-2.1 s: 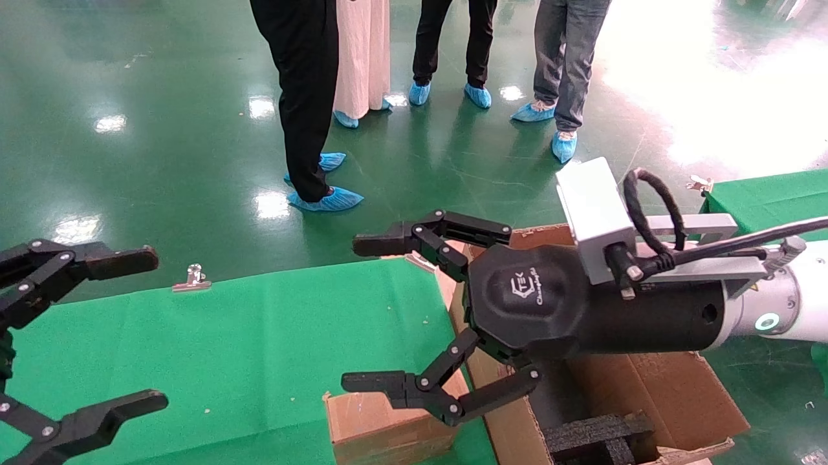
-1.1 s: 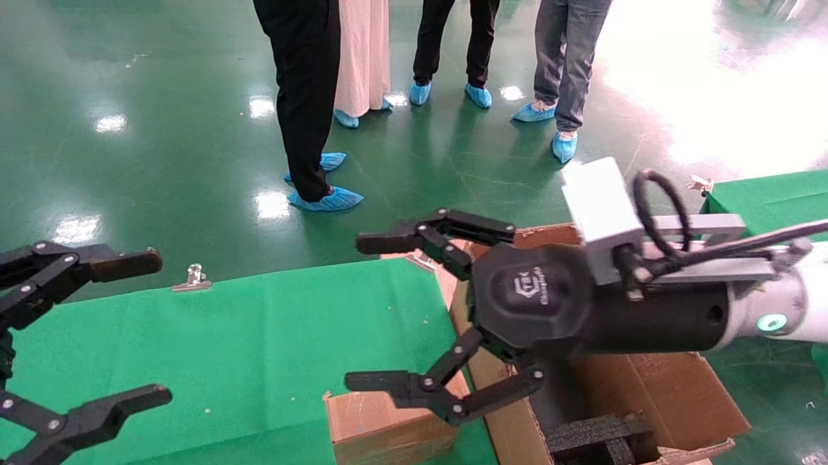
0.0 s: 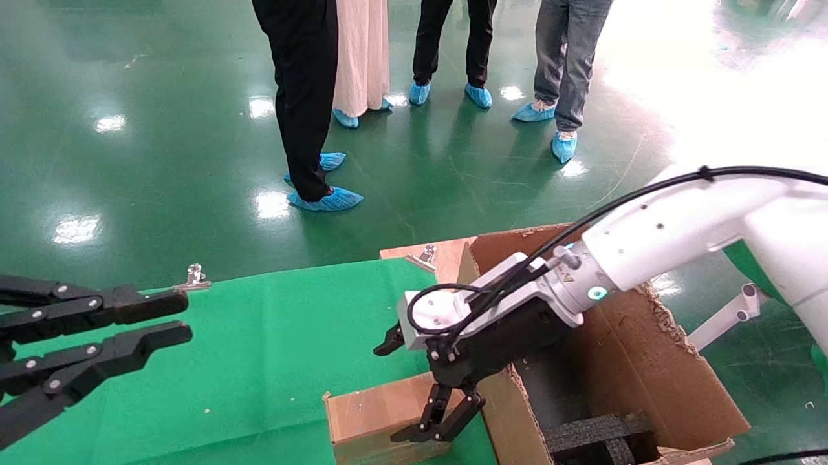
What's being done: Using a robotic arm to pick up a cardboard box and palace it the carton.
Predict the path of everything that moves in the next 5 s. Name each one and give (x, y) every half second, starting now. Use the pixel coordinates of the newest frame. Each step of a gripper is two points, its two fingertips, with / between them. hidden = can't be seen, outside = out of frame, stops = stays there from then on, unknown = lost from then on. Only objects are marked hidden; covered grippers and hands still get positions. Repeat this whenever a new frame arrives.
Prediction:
small brown cardboard box: (396, 421) (396, 421) (396, 421) (396, 421) (399, 428) (404, 420) (451, 337) (498, 254) (574, 236) (633, 285) (634, 286)
robot's left gripper: (121, 344)/(117, 306) (122, 328)/(121, 320) (122, 330)/(121, 318) (119, 350)/(114, 301) (106, 380)/(98, 281) (95, 397)/(86, 273) stops
robot's right gripper: (392, 425)/(377, 357) (413, 431)/(389, 371) (421, 431)/(393, 374) (418, 430)/(392, 377) (409, 423)/(393, 389) (404, 405)/(396, 388) (410, 307)/(404, 294) (447, 210)/(443, 196) (564, 209)/(561, 196) (643, 262)/(641, 250) (648, 269)/(646, 258)

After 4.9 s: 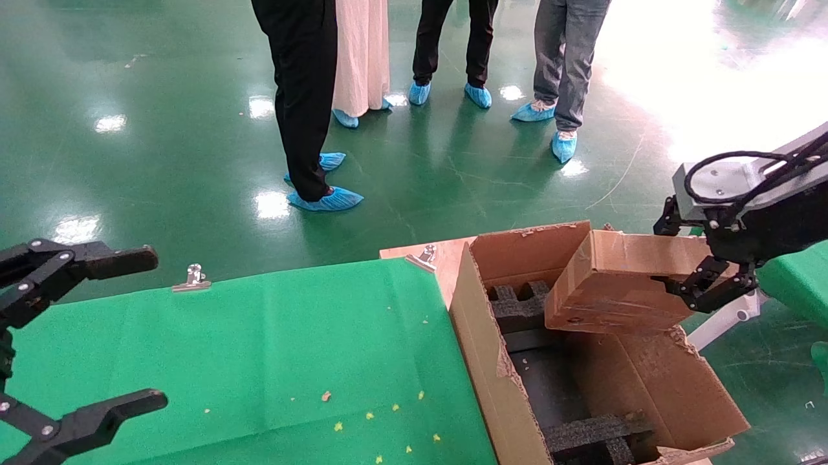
small brown cardboard box: (631, 283) (643, 301) (649, 328) (646, 328) (644, 325) (636, 328) (626, 335) (619, 346) (616, 358) (617, 364) (615, 366)
robot's right gripper: (650, 270)/(648, 258) (643, 272)/(646, 264) (649, 288)/(657, 285) (646, 295)/(655, 292) (644, 296)/(652, 293) (636, 297)/(644, 295) (626, 307)/(633, 305) (615, 323)/(622, 322) (614, 342)/(621, 340) (616, 354)/(623, 352) (614, 355)/(625, 352)

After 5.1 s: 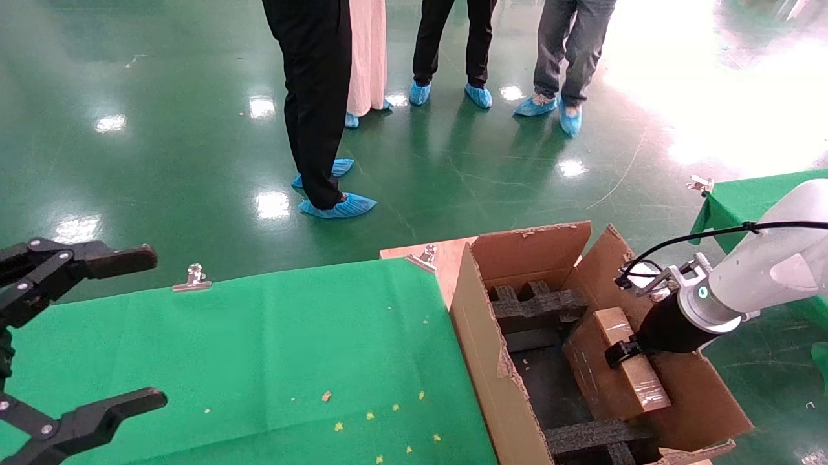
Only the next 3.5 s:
small brown cardboard box: (615, 366) (589, 369) stops
robot's right gripper: (613, 354)/(626, 351) (603, 333)/(629, 325) (563, 237)/(598, 224) (518, 200)/(553, 182) (475, 225)/(506, 204) (404, 264)/(429, 234) (357, 294)/(376, 246) (348, 331)/(357, 247)

